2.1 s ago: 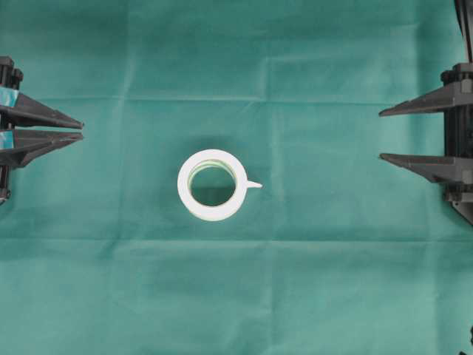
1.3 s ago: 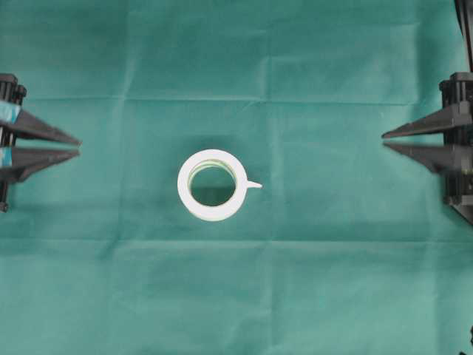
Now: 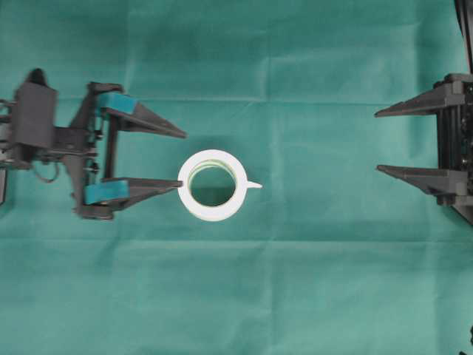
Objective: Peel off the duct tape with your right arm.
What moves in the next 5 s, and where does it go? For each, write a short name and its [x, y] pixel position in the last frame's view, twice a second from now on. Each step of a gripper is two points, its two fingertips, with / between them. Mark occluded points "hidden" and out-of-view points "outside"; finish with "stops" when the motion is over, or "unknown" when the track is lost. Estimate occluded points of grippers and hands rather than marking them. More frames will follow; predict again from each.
white duct tape roll: [212, 185] [212, 185] [212, 185] [212, 185] [212, 185] [212, 185] [211, 184] [207, 184] [204, 190] [211, 181] [217, 161]
robot's left gripper: [187, 133]/[182, 193] [215, 135]/[210, 196] [210, 162]/[204, 219] [205, 172]/[201, 227] [211, 186]/[208, 234] [217, 192]/[214, 238] [221, 196]/[219, 240] [215, 212]/[214, 222] [214, 222]/[212, 234] [219, 221]/[216, 234] [228, 196]/[226, 209]
robot's right gripper: [383, 175]/[377, 114] [383, 175]/[377, 114] [384, 175]/[377, 114] [383, 174]/[377, 113] [383, 175]/[377, 114] [383, 176]/[376, 116] [383, 176]/[376, 116] [383, 176]/[376, 117] [382, 176]/[376, 116] [383, 177]/[376, 118] [353, 184]/[347, 128]

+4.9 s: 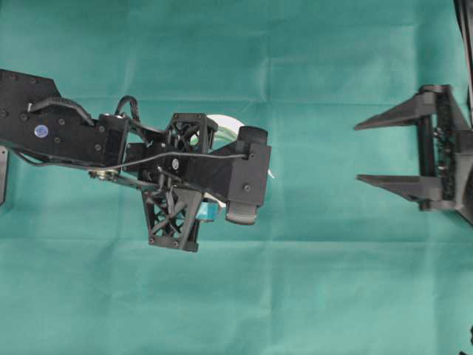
white duct tape roll: [217, 160] [217, 163] [217, 160] [217, 159] [217, 160] [216, 162] [212, 174] [207, 194] [206, 217] [211, 265] [218, 306]
robot's left gripper: [228, 195]/[226, 209] [228, 196]/[225, 209] [228, 194]/[226, 207] [228, 193]/[226, 206] [227, 193]/[225, 206] [226, 193]/[223, 206] [218, 210]/[215, 223] [210, 233]/[206, 245] [202, 256]/[196, 269] [191, 302]/[182, 313] [191, 346]/outside
robot's right gripper: [363, 183]/[356, 127] [302, 188]/[297, 133] [267, 192]/[264, 137] [264, 173]/[262, 154] [264, 164]/[264, 164] [264, 164]/[264, 164] [264, 166]/[264, 166] [265, 166]/[265, 166] [266, 164]/[266, 164] [267, 154]/[267, 154] [268, 152]/[268, 152]

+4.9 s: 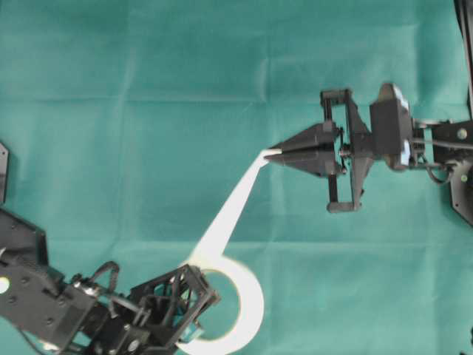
white duct tape roll: [216, 305] [229, 315] [242, 325] [251, 328] [240, 302] [229, 275] [218, 248] [207, 218] [195, 189] [185, 180] [158, 237]
robot's left gripper: [193, 336]/[183, 345] [196, 354]/outside outside outside outside [205, 343]/[196, 350] [204, 292]/[197, 302] [200, 249]/[195, 261] [185, 220]/[182, 232] [183, 219]/[180, 232] [145, 306]/[140, 316]
robot's right gripper: [268, 152]/[268, 152] [268, 152]/[268, 152] [270, 153]/[270, 153] [269, 155]/[269, 155] [262, 155]/[262, 155] [260, 154]/[260, 154] [259, 152]/[259, 152] [259, 153]/[259, 152] [258, 155]/[258, 155] [256, 155]/[256, 155] [256, 148]/[256, 148]

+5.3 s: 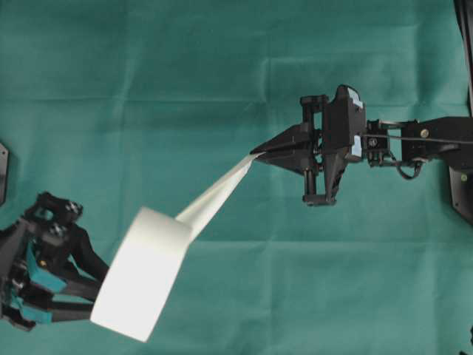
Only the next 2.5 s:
white duct tape roll: [142, 274] [87, 310] [118, 273] [165, 186] [183, 132] [186, 118]
robot's left gripper: [119, 315]/[114, 324] [83, 339]/[78, 349] [108, 308]/[104, 319] [161, 225]/[157, 239] [178, 163]/[176, 178] [181, 156]/[179, 170]
robot's right gripper: [259, 154]/[259, 153] [271, 142]/[271, 142] [276, 151]/[279, 126] [294, 147]/[296, 121] [300, 147]/[302, 120] [300, 147]/[302, 120]

